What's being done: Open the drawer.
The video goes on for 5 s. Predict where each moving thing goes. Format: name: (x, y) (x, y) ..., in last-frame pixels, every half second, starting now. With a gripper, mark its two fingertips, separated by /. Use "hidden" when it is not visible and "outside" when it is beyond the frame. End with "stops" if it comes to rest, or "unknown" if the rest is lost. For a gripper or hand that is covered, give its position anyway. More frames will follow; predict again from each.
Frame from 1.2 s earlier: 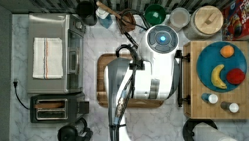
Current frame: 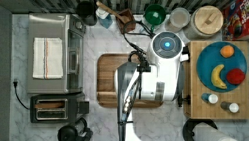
wooden drawer with black handle: (216, 79) (216, 79) (216, 79) (216, 79) (216, 79) (216, 79) (216, 79) (216, 79) (216, 79) (208, 79) (193, 79)
gripper: (164, 71)/(146, 61) (170, 72)/(151, 69) (180, 75)/(162, 73) (189, 71)/(170, 70) (190, 70)/(172, 69) (188, 71)/(171, 69) (185, 77)/(169, 75) (184, 79)/(168, 77) (183, 78)/(167, 75) (178, 77)/(163, 73) (159, 73)/(143, 71)

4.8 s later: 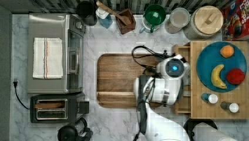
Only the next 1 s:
wooden drawer with black handle: (201, 79) (182, 79) (178, 79)
gripper: (168, 74)/(152, 70) (147, 73)/(131, 72) (145, 74)/(129, 72)

